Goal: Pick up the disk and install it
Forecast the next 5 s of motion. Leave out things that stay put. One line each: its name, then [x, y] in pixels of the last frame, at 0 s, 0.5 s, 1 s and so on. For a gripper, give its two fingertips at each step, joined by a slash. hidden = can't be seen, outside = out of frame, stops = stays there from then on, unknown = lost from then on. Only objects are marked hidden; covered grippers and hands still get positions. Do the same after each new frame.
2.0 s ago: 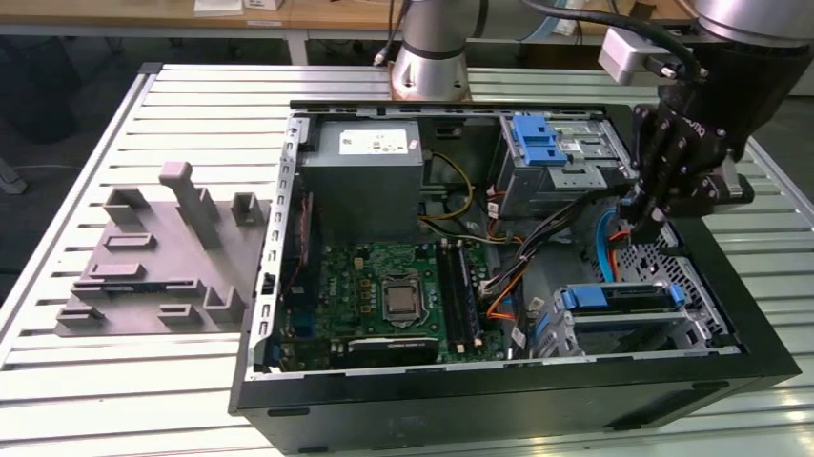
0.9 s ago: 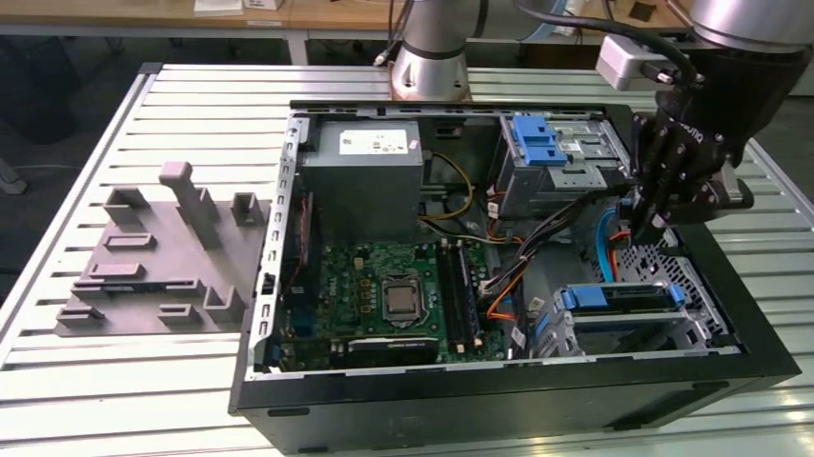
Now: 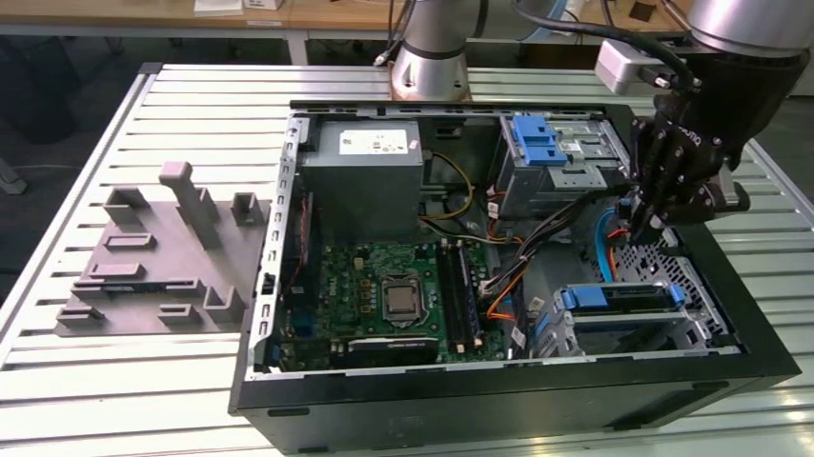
SATA power cable connector: [633, 236] [634, 238] [634, 239] [635, 242] [637, 248] [639, 253] [640, 256] stops
gripper: [640, 230]/[646, 238] [641, 232]/[645, 236] [642, 234]/[646, 239] [645, 241]/[649, 246] [647, 247]/[651, 252] [648, 252]/[652, 257] [649, 254]/[653, 260] [649, 255]/[653, 260] stops

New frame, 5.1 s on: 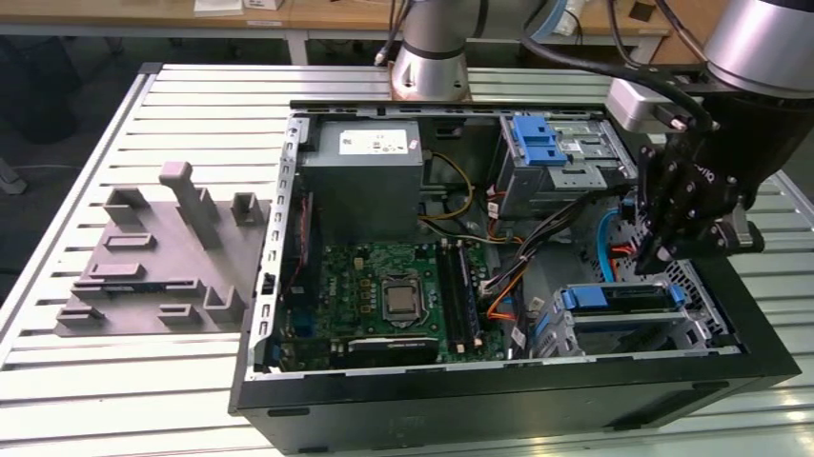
SATA power cable connector: [639, 263] [639, 265] [639, 267] [639, 270] [639, 272] [639, 274] [639, 276] [640, 278] stops
gripper: [649, 261]/[652, 267] [648, 263]/[652, 269] [647, 265]/[650, 271] [647, 269]/[650, 275] [646, 272]/[649, 278] [646, 274]/[650, 280] [646, 276]/[650, 282] stops

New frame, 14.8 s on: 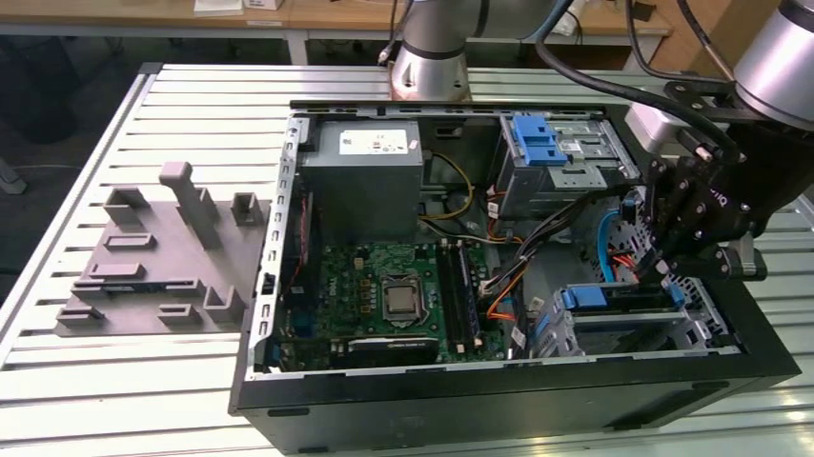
gripper: [647, 275]/[648, 276] [648, 273]/[649, 274] [652, 269]/[652, 269] [646, 267]/[646, 268] [640, 266]/[641, 267] [643, 260]/[644, 260] [645, 252]/[645, 252] [643, 246]/[643, 246] [634, 244]/[634, 245] [634, 237]/[634, 237] [631, 225]/[631, 225]

